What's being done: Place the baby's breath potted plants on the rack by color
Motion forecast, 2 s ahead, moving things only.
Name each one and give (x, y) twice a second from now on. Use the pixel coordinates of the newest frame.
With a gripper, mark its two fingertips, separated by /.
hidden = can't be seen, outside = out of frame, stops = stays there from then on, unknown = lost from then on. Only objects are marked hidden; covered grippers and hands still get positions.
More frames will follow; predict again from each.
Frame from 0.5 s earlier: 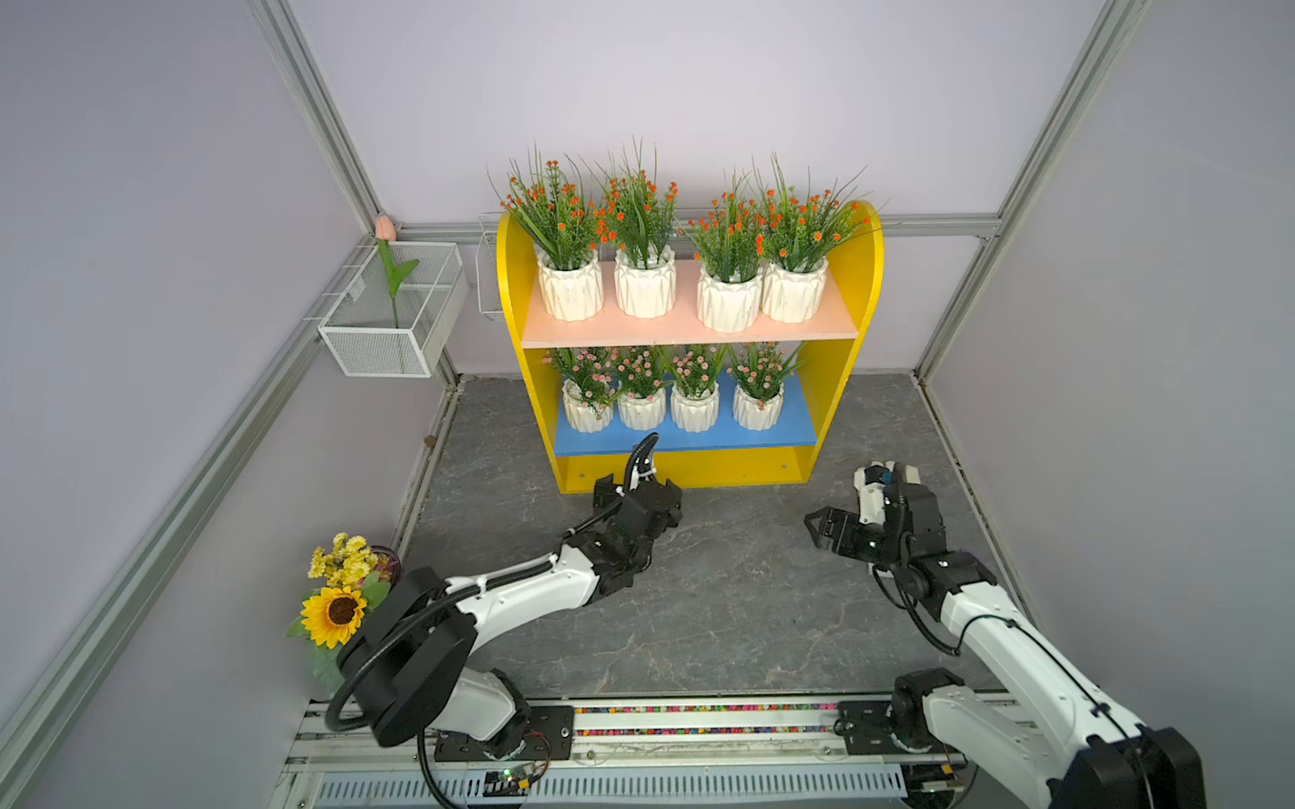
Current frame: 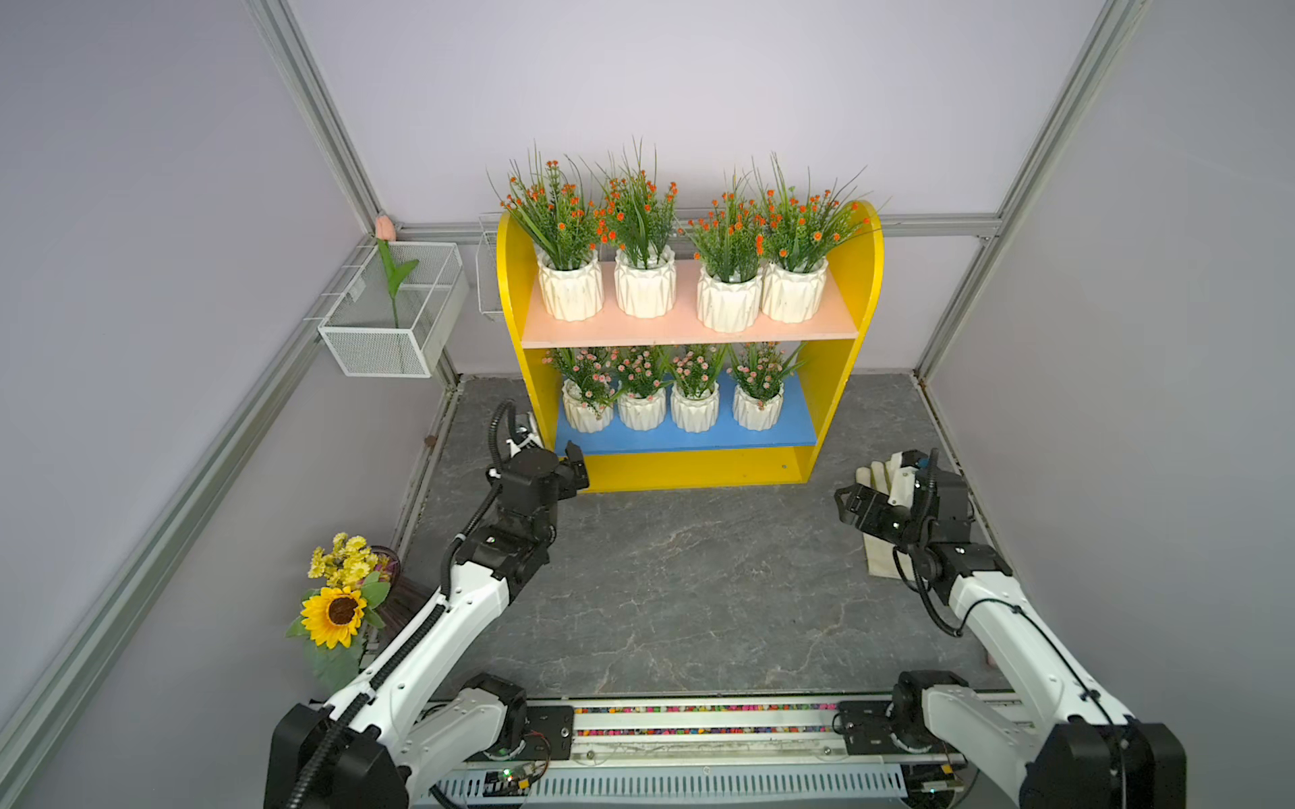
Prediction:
robot's left gripper: (512, 458)/(568, 445) (476, 480)/(526, 462) (473, 480)/(523, 464) (479, 489)/(529, 474) (481, 489)/(530, 475)
robot's right gripper: (836, 492)/(875, 508) (865, 478)/(906, 493) (870, 492)/(915, 503) (849, 494)/(893, 497) (841, 477)/(885, 476)

